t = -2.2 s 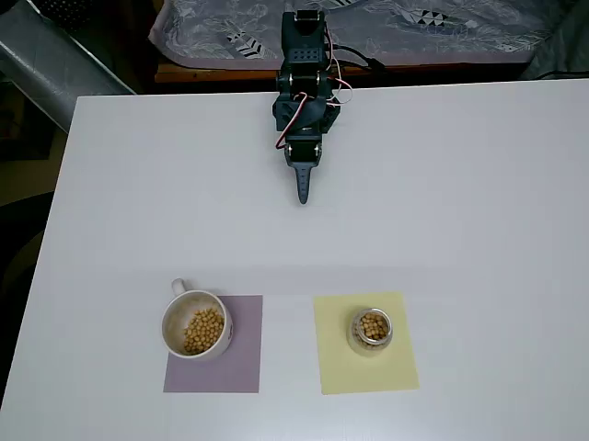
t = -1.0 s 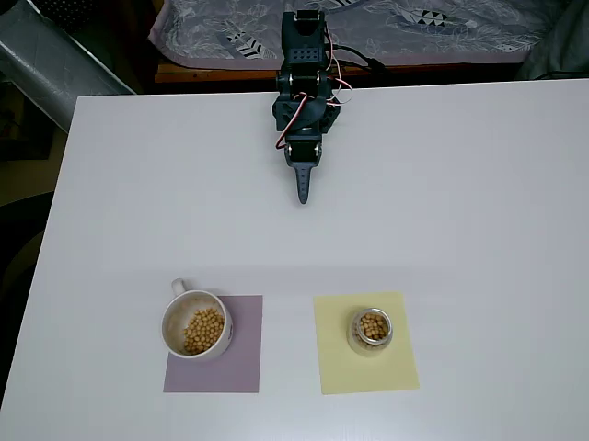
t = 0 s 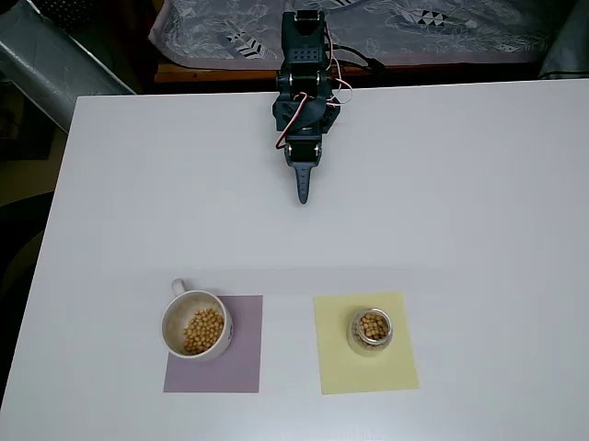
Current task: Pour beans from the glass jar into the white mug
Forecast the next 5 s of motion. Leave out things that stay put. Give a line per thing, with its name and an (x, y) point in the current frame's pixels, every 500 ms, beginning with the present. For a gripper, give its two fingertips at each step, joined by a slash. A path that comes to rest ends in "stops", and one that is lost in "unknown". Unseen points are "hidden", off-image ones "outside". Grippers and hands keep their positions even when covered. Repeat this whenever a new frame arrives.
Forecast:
gripper: (303, 205)/(303, 205) (303, 205)/(303, 205) (303, 205)/(303, 205) (303, 206)/(305, 212) (283, 192)/(316, 190) (304, 204)/(331, 202) (301, 249)/(379, 248) (301, 302)/(374, 302) (329, 326)/(405, 318) (344, 347)/(410, 337) (344, 348)/(394, 340)

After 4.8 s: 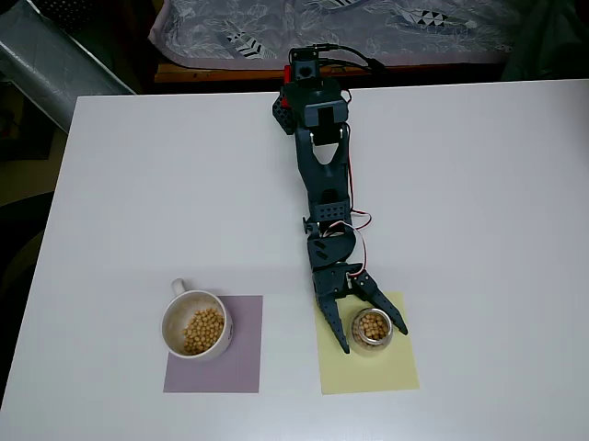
glass jar of beans: (370, 331) (364, 331) (362, 330) (361, 327) (339, 313) (316, 299) (283, 306) (247, 318) (252, 321) (254, 324) (245, 326)
gripper: (349, 350)/(402, 341) (339, 336)/(378, 330) (344, 332)/(405, 322) (348, 349)/(394, 341) (347, 344)/(385, 337) (306, 319)/(342, 317) (276, 319)/(305, 323) (233, 331)/(250, 341) (240, 332)/(251, 343) (247, 334)/(251, 348) (245, 336)/(240, 351)

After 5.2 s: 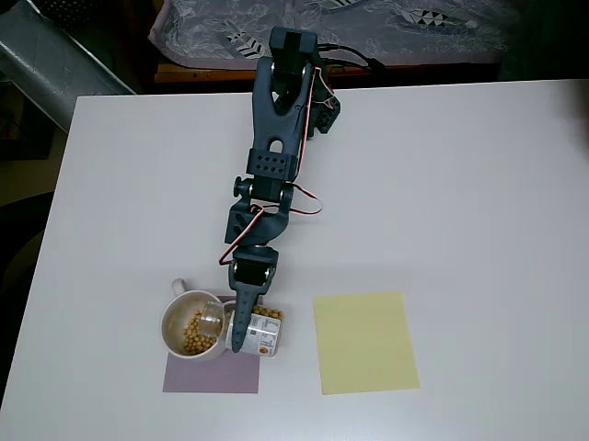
glass jar of beans: (242, 327) (241, 328) (242, 330) (243, 333) (240, 335) (238, 338) (236, 339) (236, 340) (244, 340) (253, 340) (298, 297)
gripper: (243, 336)/(235, 352) (243, 335)/(230, 352) (249, 336)/(232, 352) (250, 342)/(231, 359) (249, 345)/(225, 361) (248, 347)/(220, 361) (248, 346)/(219, 361) (244, 347)/(214, 361) (245, 348)/(221, 364) (244, 347)/(255, 367) (284, 303)/(322, 307)

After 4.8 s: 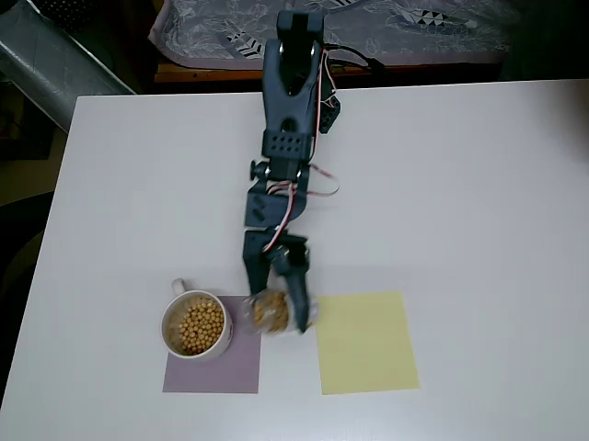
glass jar of beans: (281, 311) (325, 276) (363, 312) (370, 334) stops
gripper: (262, 326)/(293, 338) (309, 296)/(347, 295) (346, 333)/(383, 327) (355, 358)/(392, 351) (355, 355)/(411, 345) (341, 295)/(380, 284) (307, 232)/(344, 217) (304, 209)/(325, 203) (306, 209)/(307, 213) (308, 206)/(308, 206) (308, 206)/(308, 206)

